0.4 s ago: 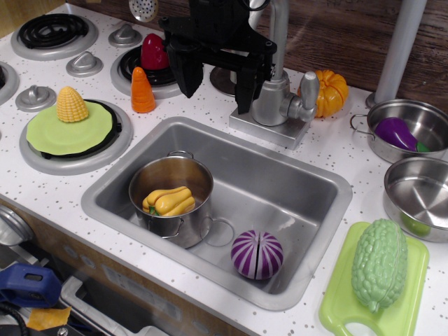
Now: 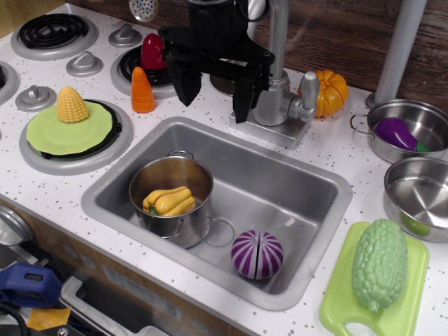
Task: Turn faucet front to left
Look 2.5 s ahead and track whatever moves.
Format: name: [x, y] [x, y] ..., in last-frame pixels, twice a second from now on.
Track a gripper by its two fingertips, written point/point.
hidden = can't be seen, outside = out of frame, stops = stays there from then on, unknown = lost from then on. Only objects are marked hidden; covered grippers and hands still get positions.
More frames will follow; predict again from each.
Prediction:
gray faucet spout: [269, 34] [269, 34] [268, 34] [264, 34] [259, 32] [252, 27]
black gripper: [187, 106]/[240, 123] [196, 108]/[246, 127] [194, 90]/[244, 111] [206, 69]/[241, 83] [203, 64]/[226, 71] [188, 48]/[209, 58]

